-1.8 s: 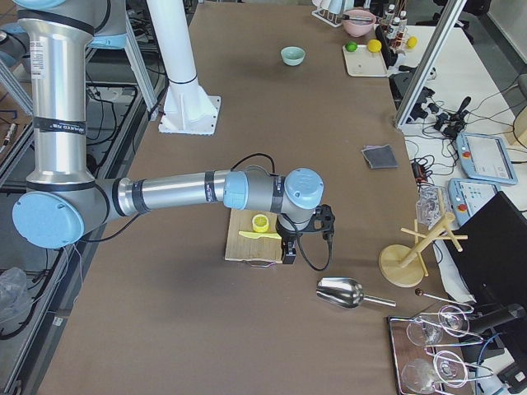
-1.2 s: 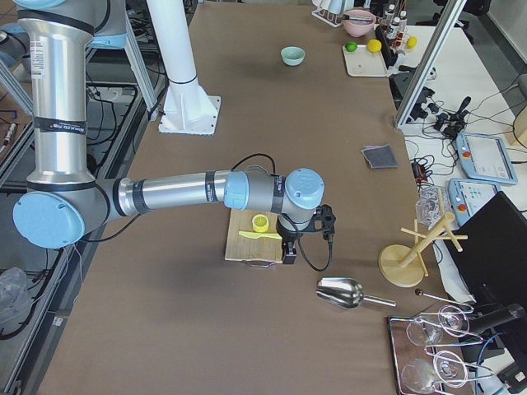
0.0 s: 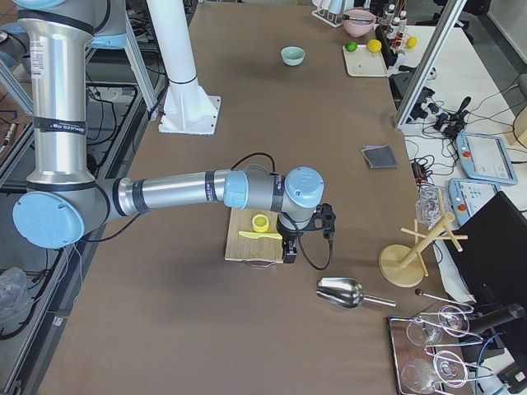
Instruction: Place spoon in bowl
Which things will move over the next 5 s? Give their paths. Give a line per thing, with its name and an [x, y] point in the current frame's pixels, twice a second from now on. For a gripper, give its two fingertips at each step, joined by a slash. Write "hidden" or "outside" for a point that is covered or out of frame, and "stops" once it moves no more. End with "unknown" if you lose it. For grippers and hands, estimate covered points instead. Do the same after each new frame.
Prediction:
robot's left gripper: outside outside outside outside outside outside [307, 15]/[306, 19] [304, 29]/[302, 33] [297, 41]/[295, 45] [294, 48]/[292, 52] [293, 52]/[293, 52]
robot's right gripper: [283, 229]/[285, 257] [284, 228]/[285, 256] [284, 228]/[285, 256] [284, 227]/[286, 256] [284, 227]/[286, 256] [284, 226]/[286, 254] [289, 214]/[293, 241] [307, 189]/[318, 213] [302, 177]/[315, 197] [296, 168]/[310, 187] [292, 165]/[306, 182]

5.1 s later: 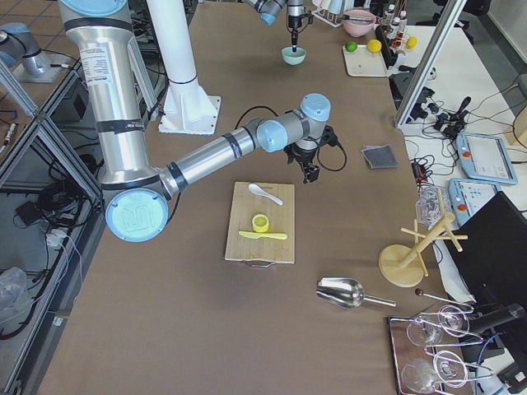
mint green bowl: [293, 55] [307, 58] [303, 76] [298, 96] [296, 104] [296, 108] stops
robot's left gripper: [294, 51]/[294, 52] [304, 53]/[305, 53] [308, 70]/[308, 71] [297, 93]/[297, 93] [293, 98]/[293, 99] [292, 98]/[292, 98] [292, 93]/[294, 98] [294, 83]/[296, 91] stops
robot's right gripper: [290, 164]/[305, 182] [284, 165]/[297, 183] [286, 171]/[289, 191] [292, 180]/[287, 198] [289, 180]/[282, 197] [279, 182]/[273, 199] [276, 185]/[270, 201] [273, 188]/[267, 204] [274, 185]/[268, 201] [278, 191]/[272, 207] [280, 189]/[273, 205]

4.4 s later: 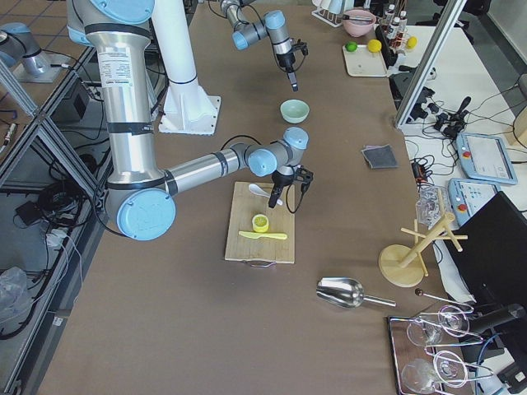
white spoon: [263, 193] [263, 193] [263, 193] [263, 193] [263, 193] [263, 193] [263, 193] [264, 191] [271, 174] [278, 156] [284, 133]
robot's left gripper: [293, 83]/[296, 90] [293, 82]/[296, 90] [294, 82]/[296, 89] [294, 75]/[295, 83] [297, 70]/[297, 77] [298, 68]/[298, 75] [299, 67]/[299, 74] [299, 66]/[300, 73] [303, 63]/[303, 71] [311, 44]/[310, 52] [317, 12]/[313, 21]
robot's right gripper: [277, 191]/[271, 206] [280, 189]/[273, 205] [275, 191]/[268, 207] [274, 189]/[266, 205] [274, 189]/[266, 205] [273, 190]/[265, 205] [271, 196]/[266, 204] [270, 194]/[269, 196] [274, 181]/[273, 184] [285, 158]/[284, 161] [296, 131]/[295, 135]

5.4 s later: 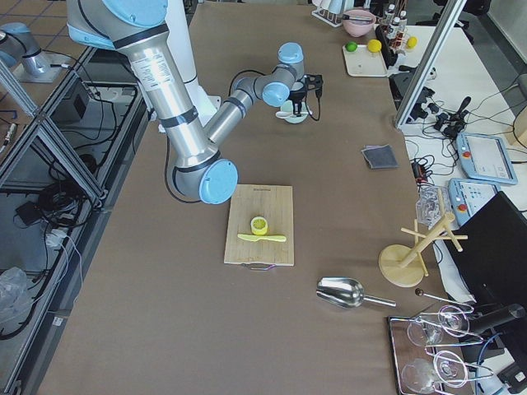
white spoon: [290, 114] [297, 102] [300, 101] [302, 102] [301, 106] stops
robot's left gripper: outside/[310, 3] outside outside outside outside outside outside outside outside stops
robot's right gripper: [299, 113]/[299, 116] [305, 99]/[305, 102] [314, 99]/[314, 102] [307, 98]/[307, 102] [309, 86]/[310, 100] [309, 99]/[313, 116] [305, 144]/[314, 164] [306, 181]/[311, 207] [295, 210]/[303, 236] [274, 238]/[278, 267] [269, 248]/[269, 278]

